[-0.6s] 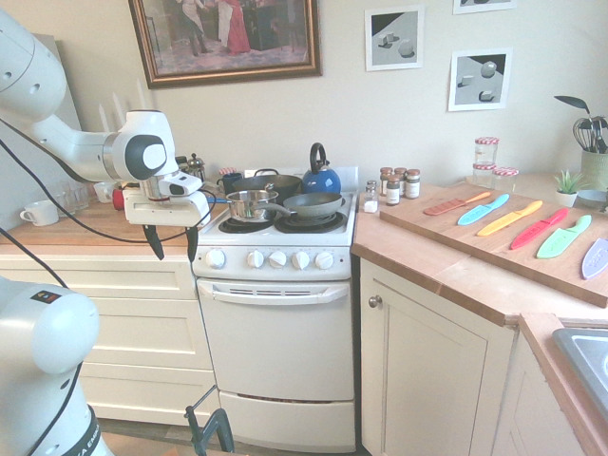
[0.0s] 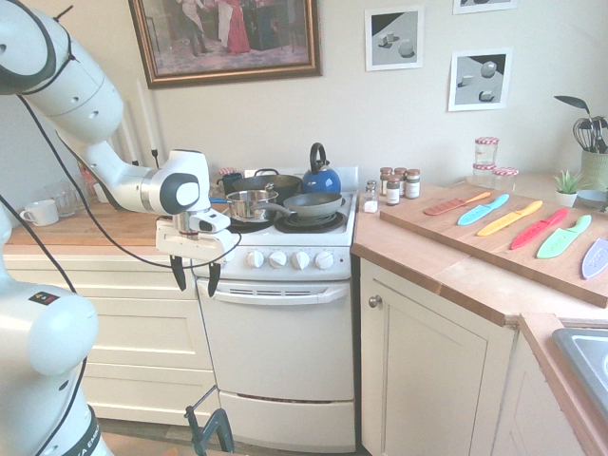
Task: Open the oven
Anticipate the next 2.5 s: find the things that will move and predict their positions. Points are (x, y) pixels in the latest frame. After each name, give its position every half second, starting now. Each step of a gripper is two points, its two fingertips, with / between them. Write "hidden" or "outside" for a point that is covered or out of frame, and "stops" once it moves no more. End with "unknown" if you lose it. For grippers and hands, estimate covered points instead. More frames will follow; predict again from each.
white oven door: (278, 338) (278, 338) (278, 338) (278, 338) (274, 350) (270, 363)
robot gripper: (182, 290)/(211, 296) (218, 299)/(246, 298) (241, 288)/(268, 287) (252, 291)/(279, 292) (255, 331)/(284, 331) (250, 361)/(282, 363)

